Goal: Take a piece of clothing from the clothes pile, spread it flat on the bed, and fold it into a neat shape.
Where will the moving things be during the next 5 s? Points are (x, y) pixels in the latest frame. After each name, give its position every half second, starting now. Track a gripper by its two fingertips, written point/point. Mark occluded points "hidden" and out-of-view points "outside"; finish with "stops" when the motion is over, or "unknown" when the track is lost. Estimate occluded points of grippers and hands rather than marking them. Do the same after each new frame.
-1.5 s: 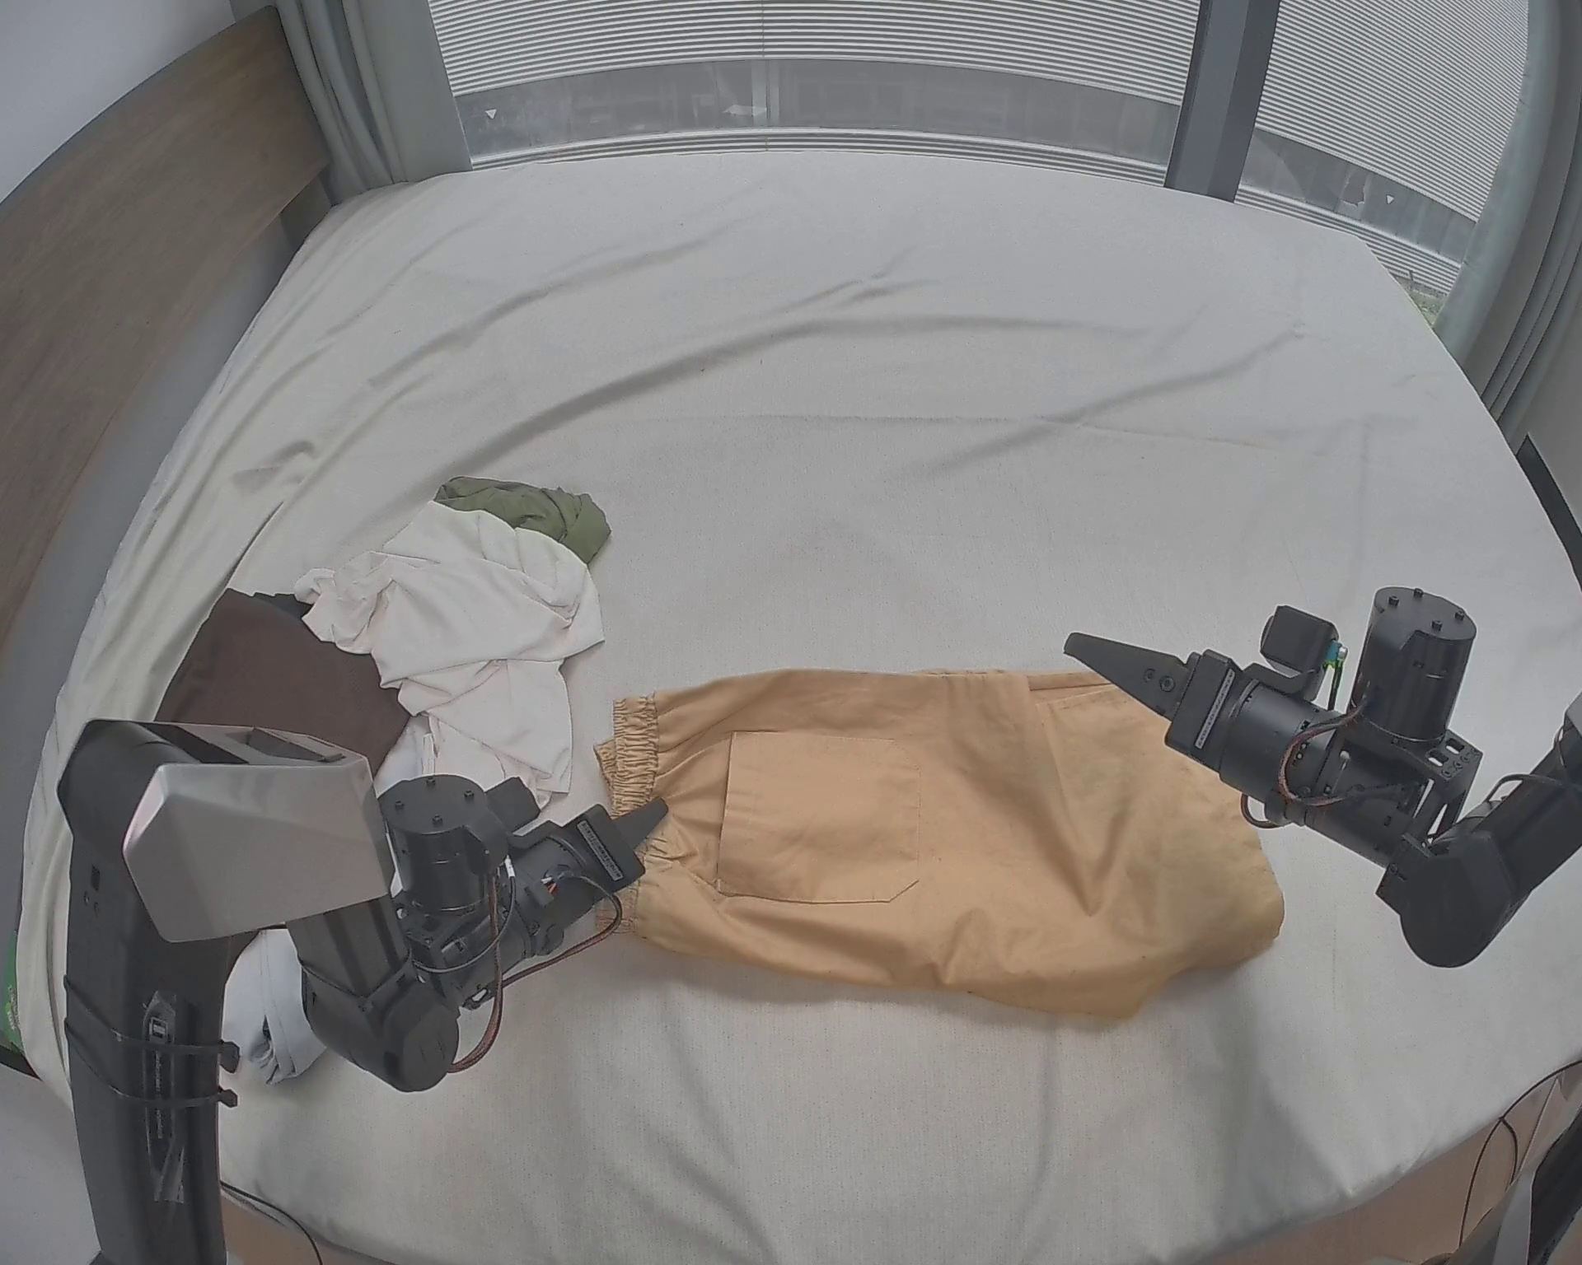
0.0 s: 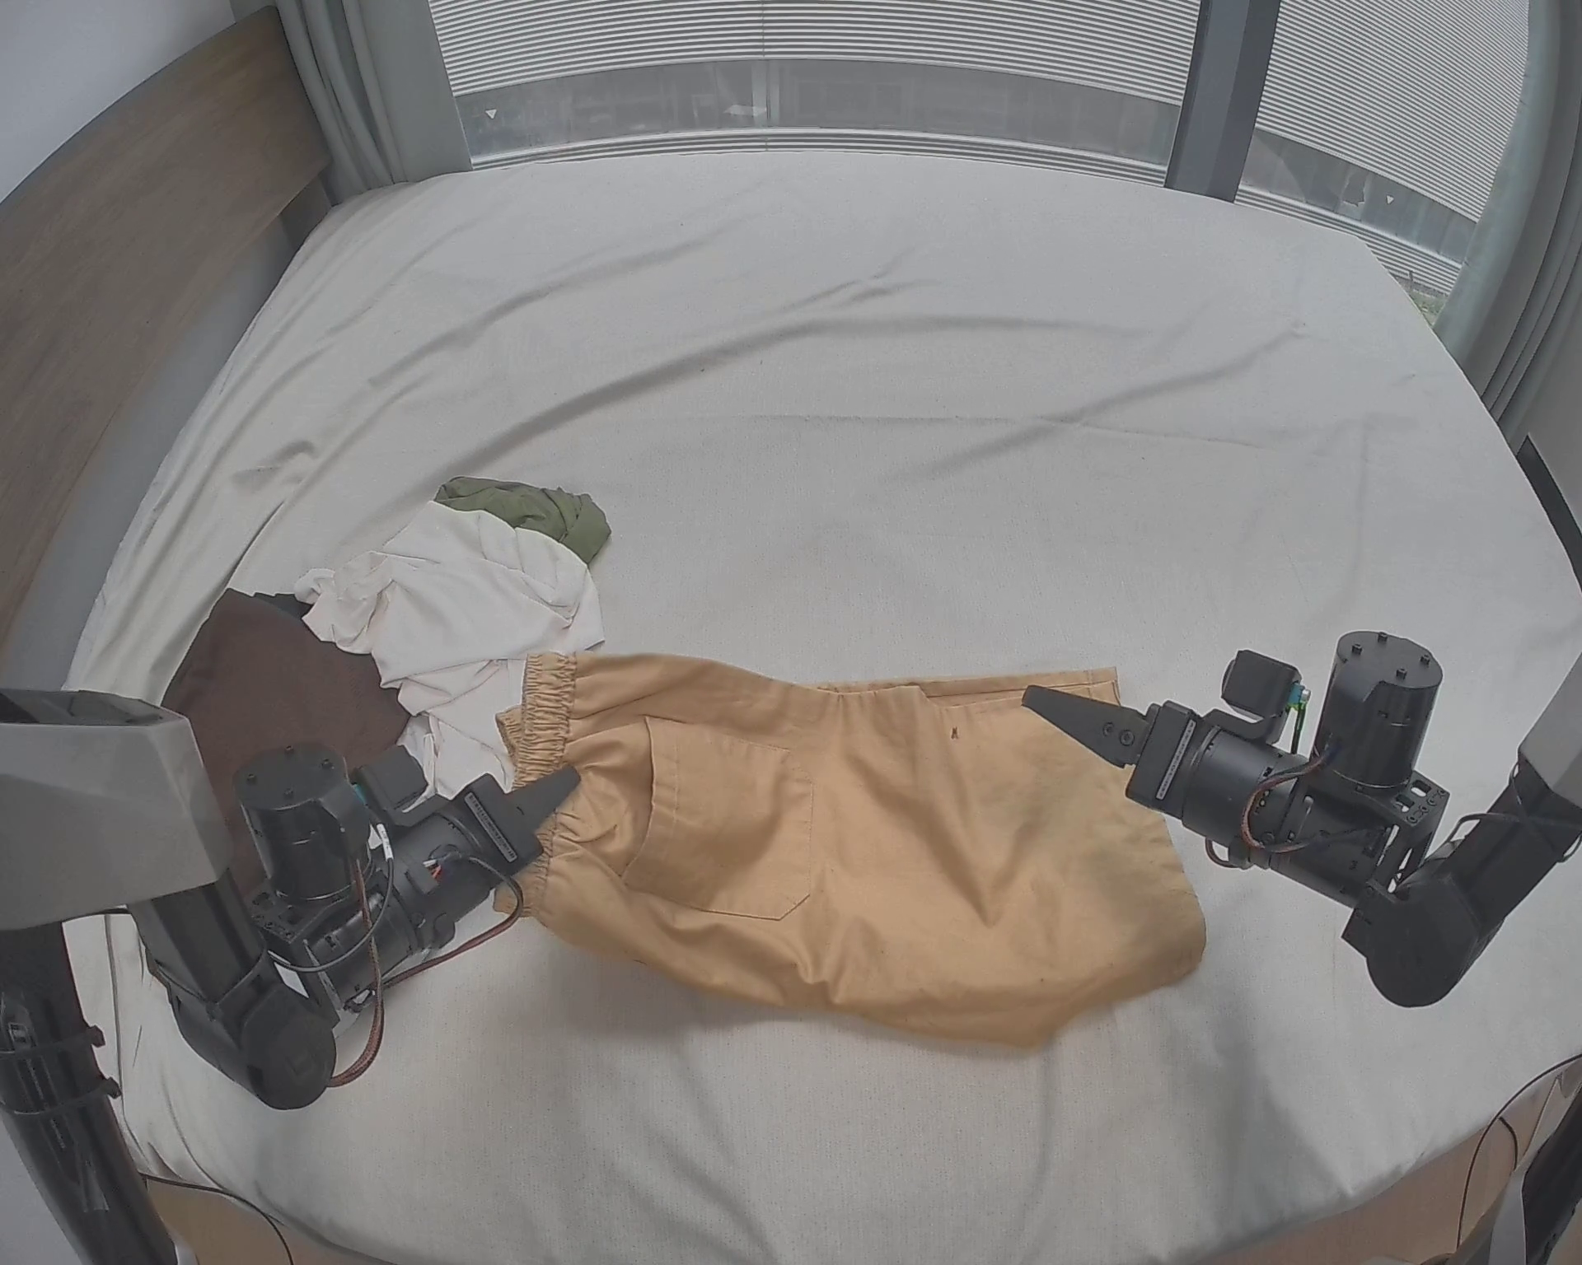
tan shorts: (865, 840) (855, 836) (845, 832) (822, 831) (857, 832) (913, 831) (947, 837) (957, 846) (961, 851) stops
robot's left gripper: (572, 780)/(582, 772) (647, 765)/(658, 758) (563, 756)/(573, 748) (499, 756)/(508, 748) (622, 737)/(632, 730) (775, 723)/(787, 717) (871, 743)/(884, 739) (943, 769)/(957, 765) (949, 781)/(964, 777) (885, 783)/(980, 762) (766, 772)/(863, 748)
robot's right gripper: (1032, 688)/(1099, 720) (1030, 692)/(1096, 724) (1031, 689)/(1097, 721) (1030, 689)/(1096, 721) (1036, 679)/(1094, 704) (1045, 666)/(1100, 689) (1060, 635)/(1111, 658) (1121, 565)/(1164, 598) (1151, 535)/(1188, 570) (1146, 545)/(1184, 579) (1118, 582)/(1159, 612)

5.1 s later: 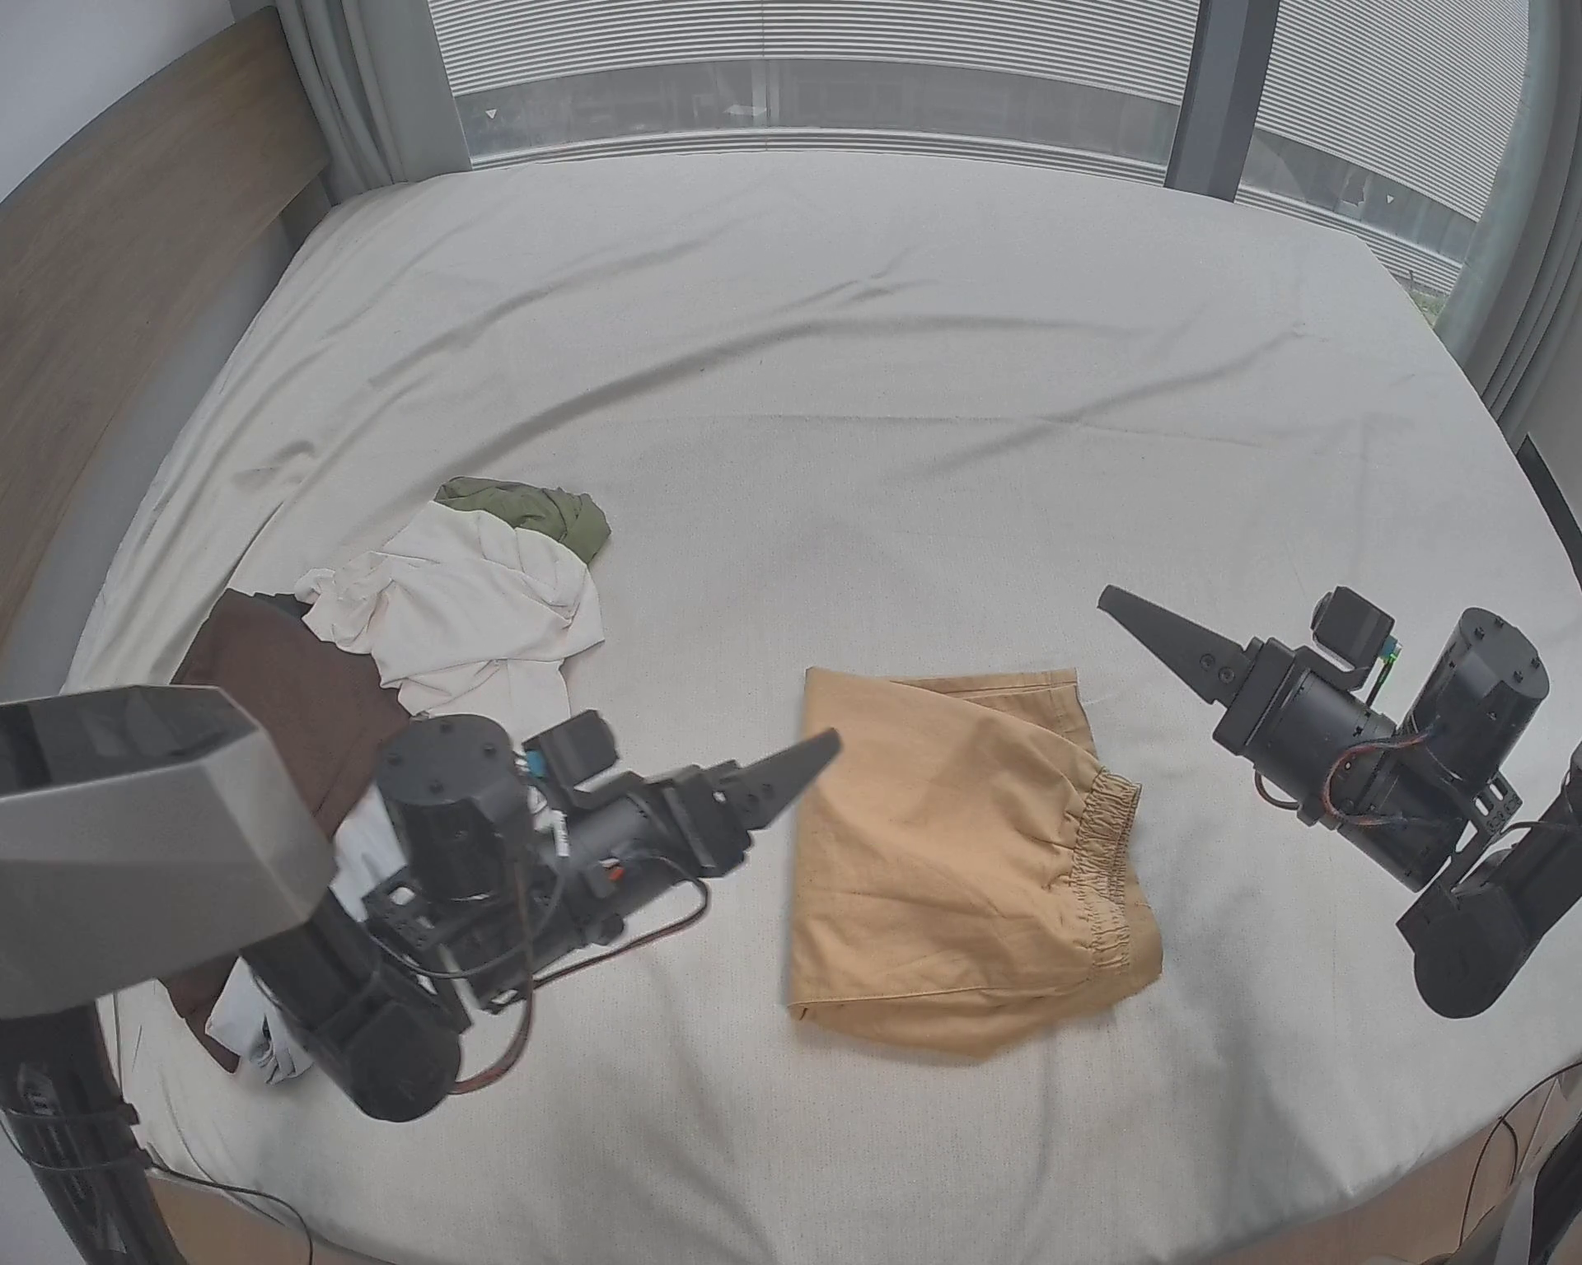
tan shorts: (962, 862) (962, 862) (962, 862) (962, 862) (962, 862) (959, 862) (940, 861) (922, 845) (908, 805) (886, 723) (869, 605)
robot's left gripper: (709, 756)/(805, 732) (500, 719)/(606, 741) (444, 804)/(553, 864) (446, 832)/(554, 895) (445, 839)/(553, 903) (444, 840)/(551, 904) (442, 838)/(550, 901) (437, 839)/(545, 903) (437, 844)/(545, 908) (440, 849)/(548, 915) (444, 853)/(552, 919)
robot's right gripper: (1107, 594)/(1148, 622) (1052, 687)/(1104, 706) (1061, 822)/(1135, 804) (1100, 851)/(1175, 842) (1074, 897)/(1149, 890) (1025, 885)/(1093, 889) (1029, 906)/(1038, 907) (995, 839)/(1006, 839) (970, 762)/(981, 763) (938, 653)/(949, 656) (929, 491)/(941, 500)

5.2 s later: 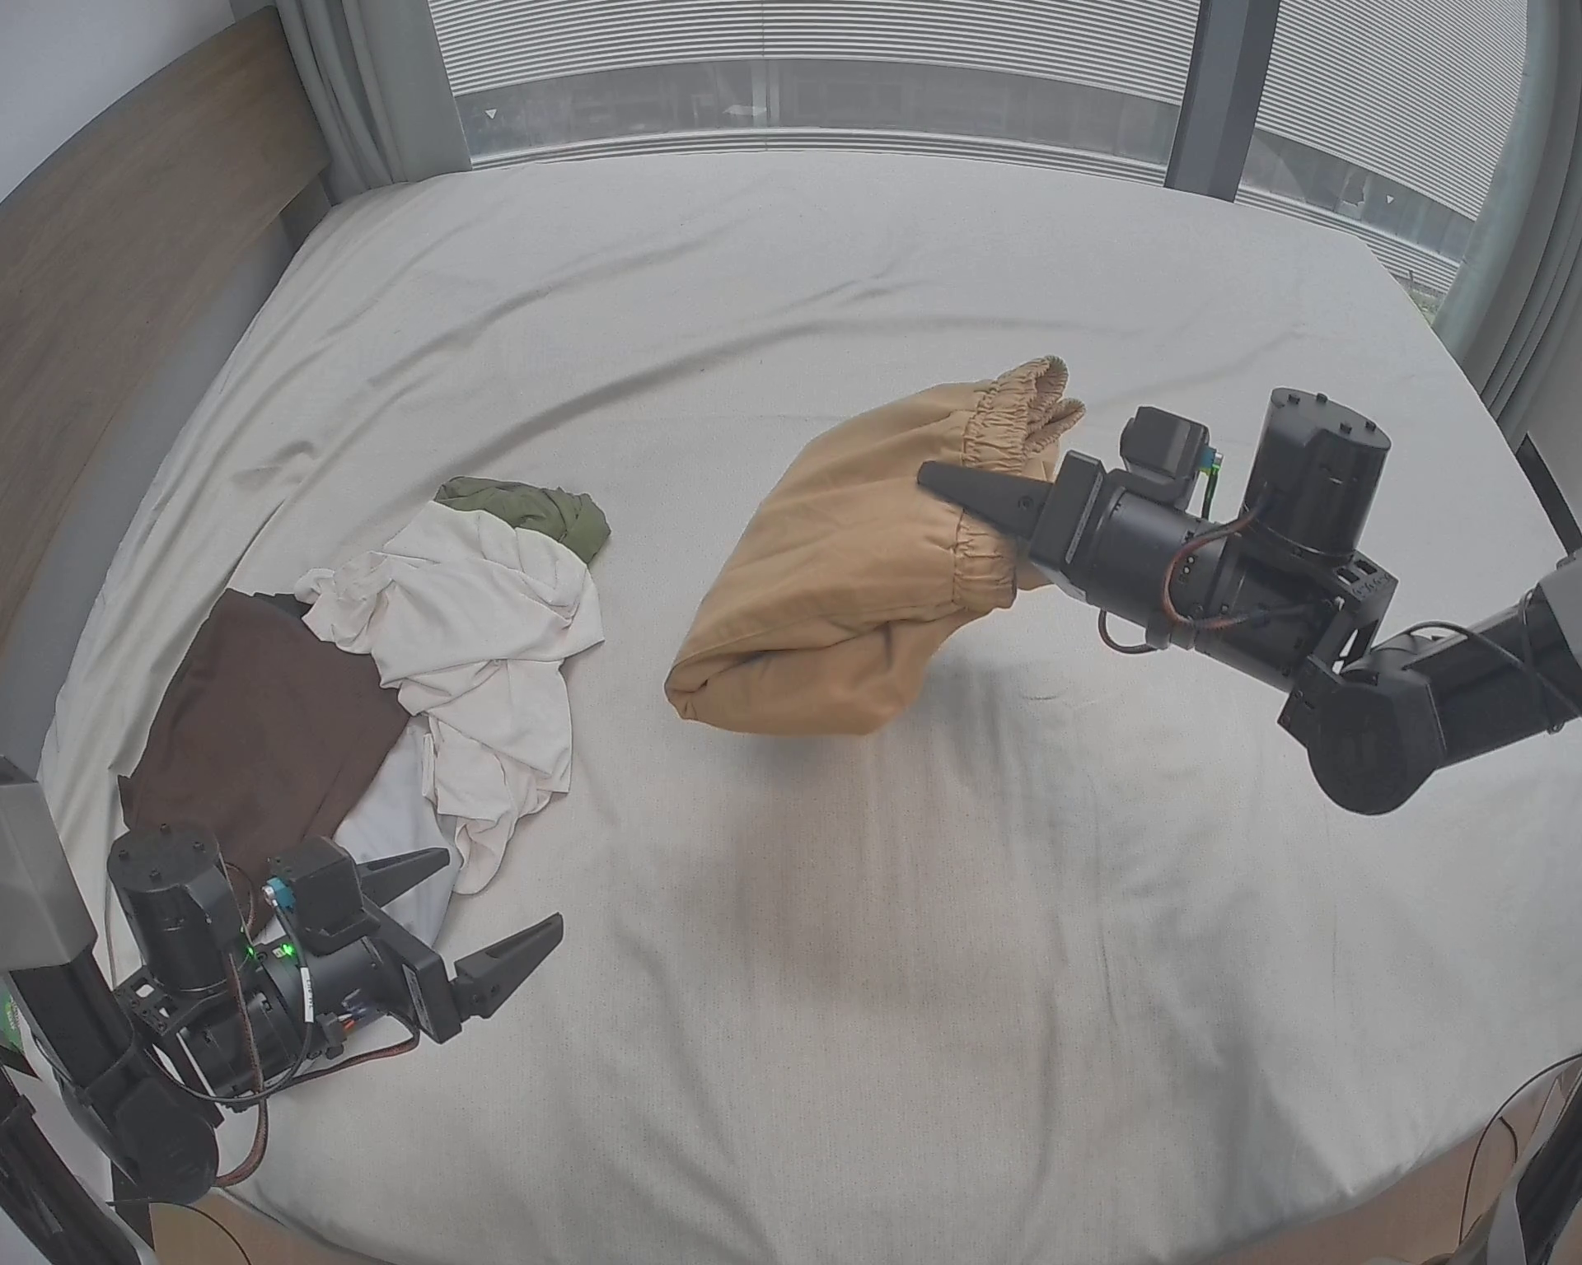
tan shorts: (865, 556) (843, 492) (848, 484) (868, 571) (882, 579) stops
robot's left gripper: (448, 855)/(556, 922) (452, 863)/(560, 931) (452, 871)/(559, 939) (450, 871)/(558, 940) (452, 869)/(559, 935) (490, 876)/(598, 943) (535, 884)/(662, 972) (427, 843)/(560, 962) (238, 938)/(340, 1086) (129, 964)/(221, 1105) (125, 1049)/(228, 1171)
robot's right gripper: (925, 453)/(937, 463) (898, 386)/(910, 396) (896, 413)/(907, 421) (928, 562)/(939, 567) (917, 585)/(983, 612) (978, 637)/(1051, 656) (1114, 723)/(1184, 701) (1292, 846)/(1333, 781) (1468, 963)/(1478, 856) (1543, 1048)/(1568, 920) (1493, 1087)/(1550, 977)

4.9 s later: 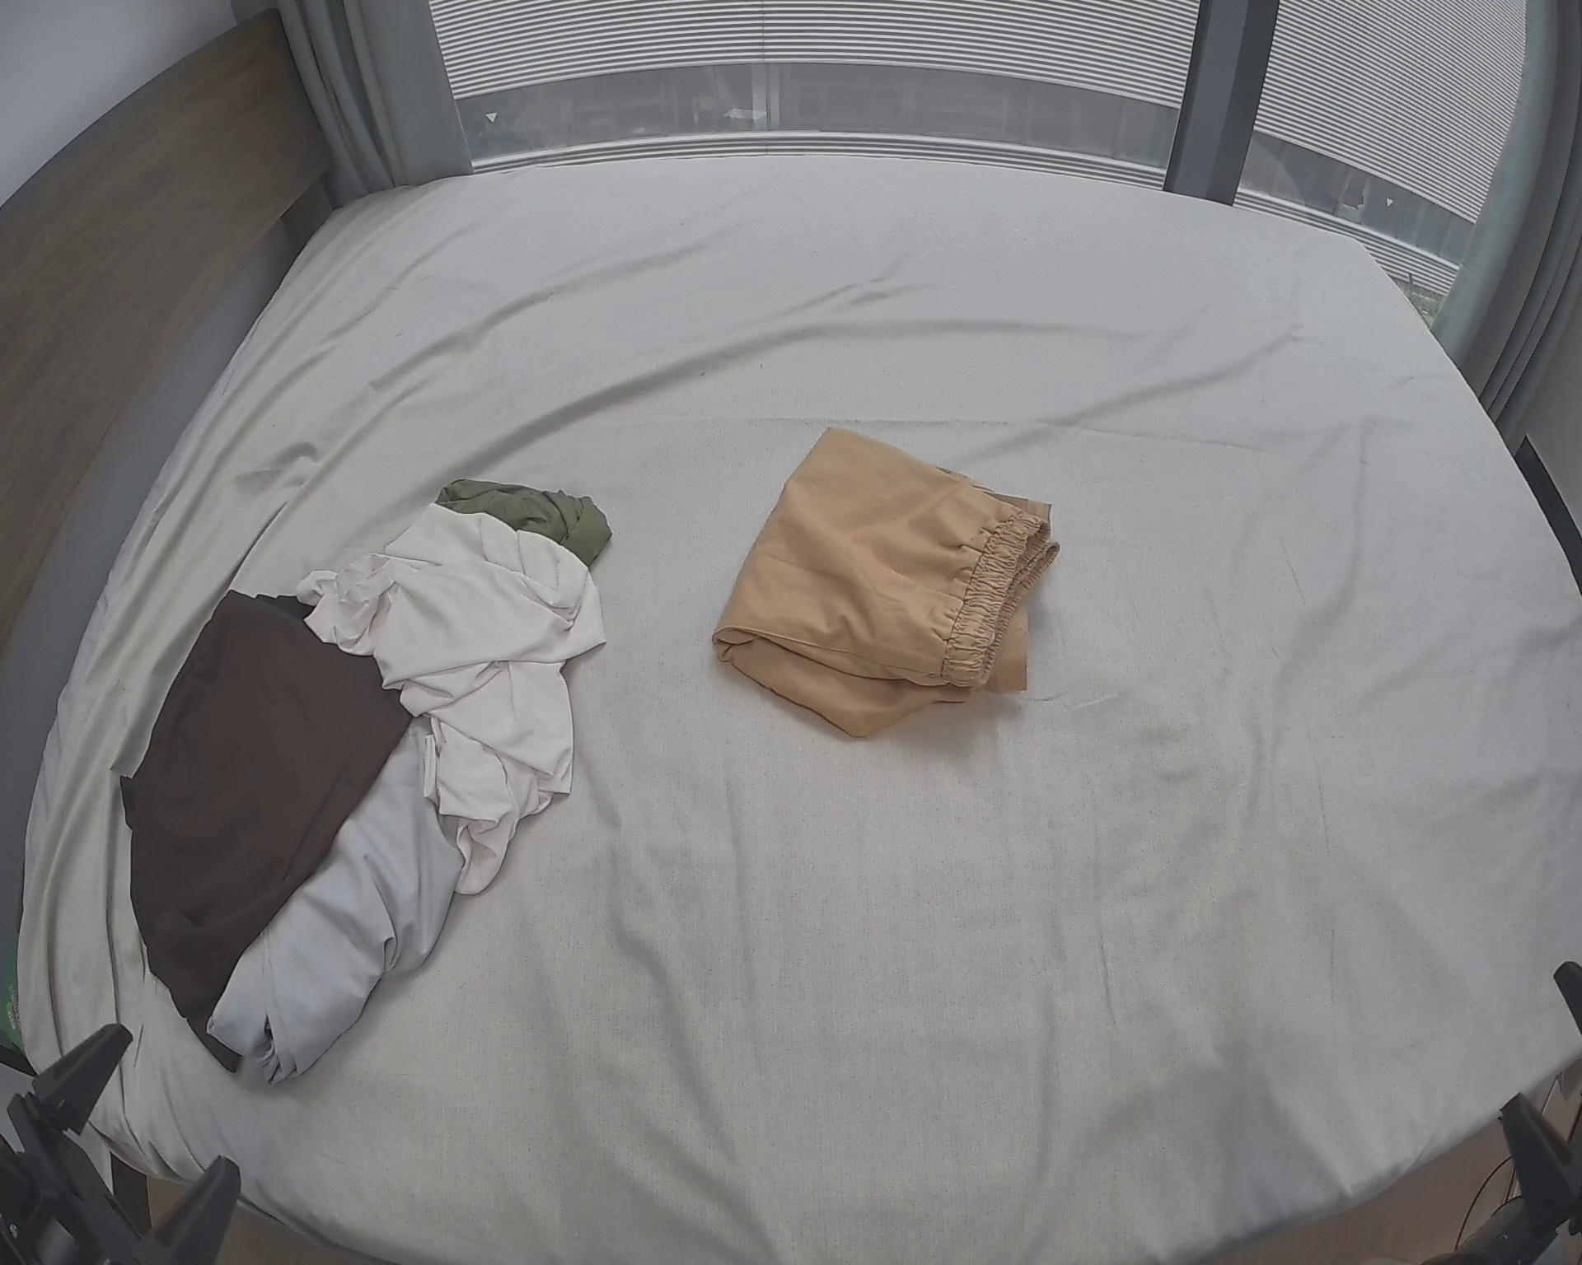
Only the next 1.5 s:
robot's left gripper: (125, 1037)/(226, 1164) (93, 1055)/(206, 1133) (70, 1058)/(182, 1121) (73, 1058)/(186, 1125)
robot's right gripper: (1513, 1088)/(1563, 965) (1475, 1061)/(1556, 994) (1494, 1050)/(1575, 997) (1494, 1053)/(1576, 997)

